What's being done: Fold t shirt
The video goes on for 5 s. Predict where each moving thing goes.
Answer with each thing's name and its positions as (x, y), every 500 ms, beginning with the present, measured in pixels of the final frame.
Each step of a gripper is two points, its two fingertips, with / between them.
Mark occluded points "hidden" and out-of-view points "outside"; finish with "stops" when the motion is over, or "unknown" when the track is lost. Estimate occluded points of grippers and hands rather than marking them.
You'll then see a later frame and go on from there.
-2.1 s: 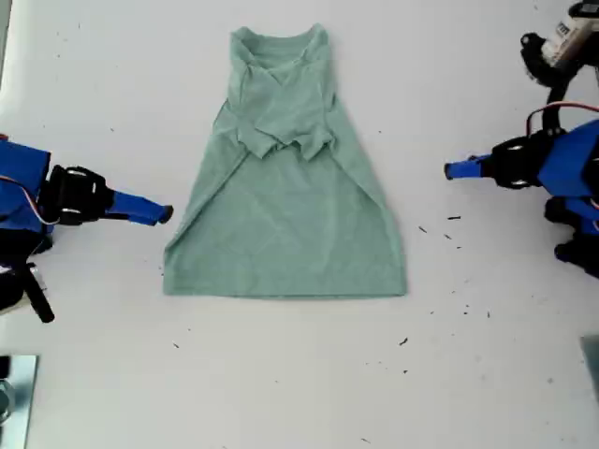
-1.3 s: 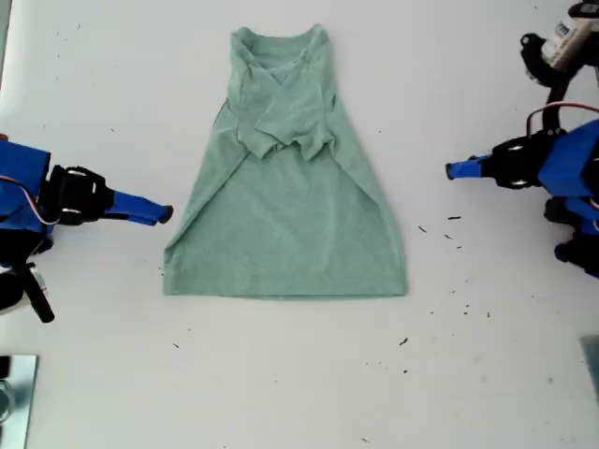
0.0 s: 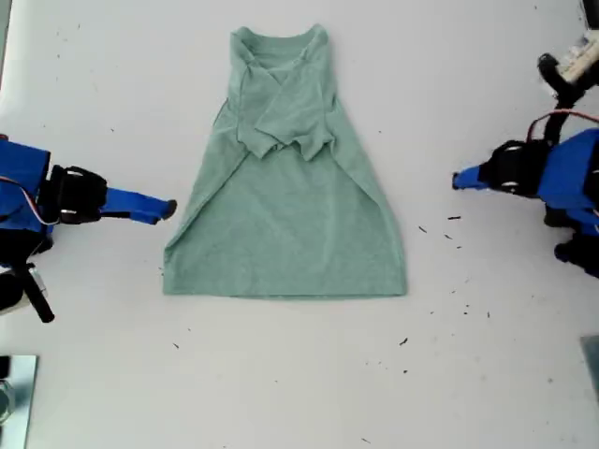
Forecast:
green t-shirt: (285, 181) (285, 181) (285, 181) (288, 181) (302, 185) (312, 190) (301, 189) stops
robot's left gripper: (163, 221)/(175, 218) (159, 221)/(159, 221) (159, 221)/(159, 221) (159, 221)/(159, 221) (159, 221)/(159, 221) (159, 221)/(159, 221) (159, 221)/(159, 221) (159, 221)/(160, 221) (159, 221)/(159, 221) (146, 235)/(146, 235) (206, 248)/(233, 251)
robot's right gripper: (461, 183)/(458, 183) (457, 211)/(454, 211) (430, 235)/(383, 251) (414, 242)/(392, 249) (424, 236)/(423, 237) (399, 229)/(398, 230) (340, 245)/(331, 248) (393, 246)/(363, 261) (468, 209)/(465, 209) (465, 207)/(462, 208) (462, 205)/(459, 206)

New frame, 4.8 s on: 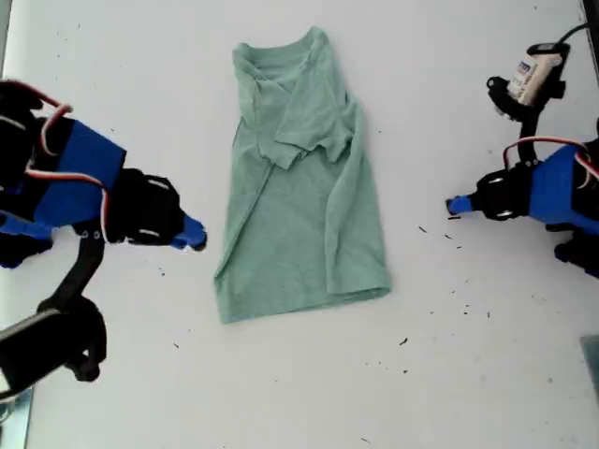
robot's left gripper: (194, 244)/(201, 244) (208, 256)/(239, 261) (215, 265)/(232, 268) (211, 256)/(211, 256) (308, 258)/(309, 258) (301, 254)/(323, 259) (187, 212)/(187, 212) (165, 217)/(166, 217) (269, 291)/(299, 301) (276, 297)/(305, 308) (290, 297)/(304, 303)
robot's right gripper: (463, 206)/(460, 207) (460, 204)/(457, 204) (458, 203)/(456, 203) (457, 202)/(454, 203) (457, 202)/(455, 203) (457, 202)/(454, 203) (457, 202)/(455, 203) (458, 216)/(455, 217) (394, 254)/(353, 277) (403, 264)/(362, 285) (386, 276)/(362, 288)

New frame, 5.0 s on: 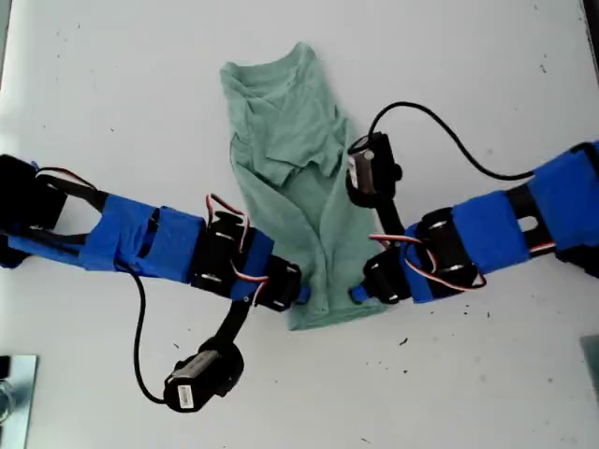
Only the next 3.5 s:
green t-shirt: (305, 187) (302, 193) (297, 185) (292, 176) (287, 166) stops
robot's left gripper: (290, 297)/(304, 303) (288, 306)/(288, 307) (281, 355)/(281, 355) (282, 223)/(282, 223) (236, 120)/(270, 112) (156, 108)/(174, 93) (165, 197)/(174, 189) (165, 203)/(174, 198)
robot's right gripper: (386, 276)/(362, 288) (373, 290)/(370, 292) (377, 306)/(375, 308) (337, 162)/(334, 163) (329, 100)/(281, 114) (409, 80)/(356, 83) (462, 162)/(443, 158) (465, 174)/(449, 178)

